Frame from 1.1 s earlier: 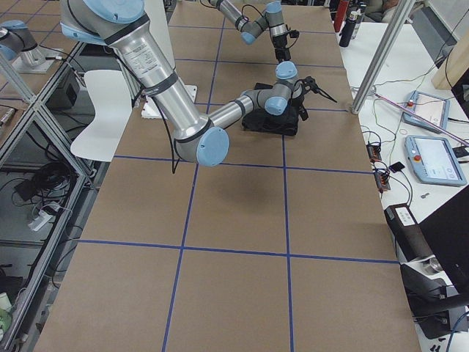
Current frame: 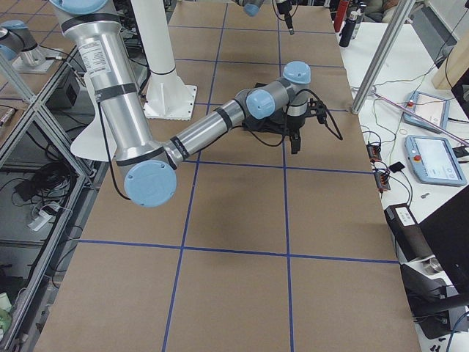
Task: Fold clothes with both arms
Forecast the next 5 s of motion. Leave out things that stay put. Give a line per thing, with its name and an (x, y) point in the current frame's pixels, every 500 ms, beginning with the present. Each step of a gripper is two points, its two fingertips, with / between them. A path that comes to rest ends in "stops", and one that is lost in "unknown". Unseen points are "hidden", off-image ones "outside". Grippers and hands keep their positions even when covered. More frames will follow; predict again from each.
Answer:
robot's left gripper: (291, 30)/(292, 35) (291, 13)/(291, 20) outside/(291, 3) outside/(289, 3) outside/(285, 2) outside outside outside/(262, 0) outside stops
robot's right gripper: (290, 136)/(293, 153) (286, 162)/(288, 181) (286, 176)/(287, 196) (268, 202)/(267, 224) (259, 210)/(256, 235) (257, 211)/(254, 236) (255, 209)/(251, 234) (251, 210)/(247, 235) (249, 212)/(245, 237) (247, 215)/(243, 240) (245, 223)/(241, 249)

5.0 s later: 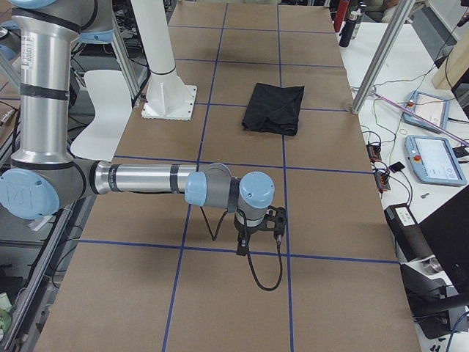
robot's right gripper: (245, 222)/(241, 248) (243, 231)/(240, 257) (241, 234)/(238, 260) stops

